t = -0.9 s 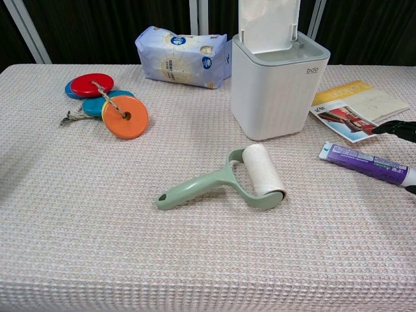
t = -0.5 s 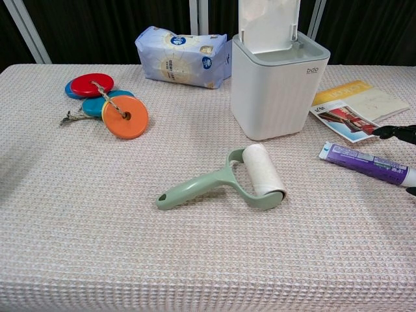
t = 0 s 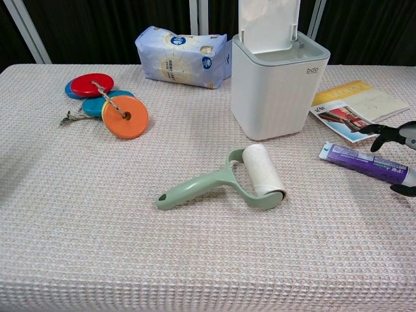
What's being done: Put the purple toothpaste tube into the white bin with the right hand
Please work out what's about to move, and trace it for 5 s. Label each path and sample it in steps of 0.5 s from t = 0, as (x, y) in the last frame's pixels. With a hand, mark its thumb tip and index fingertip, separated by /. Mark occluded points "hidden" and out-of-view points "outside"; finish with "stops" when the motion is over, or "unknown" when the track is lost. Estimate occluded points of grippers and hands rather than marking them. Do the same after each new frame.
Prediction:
purple toothpaste tube: (373, 166) (374, 166) (377, 166) (389, 137) (397, 54) (350, 8) (346, 18) (334, 31) (309, 50) (291, 84) (291, 85)
right robot hand: (391, 187)/(359, 131) (379, 185)/(352, 138) (379, 173)/(358, 151) (388, 141)/(373, 123) (398, 59)/(395, 42) (347, 8)/(332, 0) (338, 19)/(324, 4) (325, 32)/(307, 22) (316, 35)/(297, 20) (328, 31)/(317, 0) outside

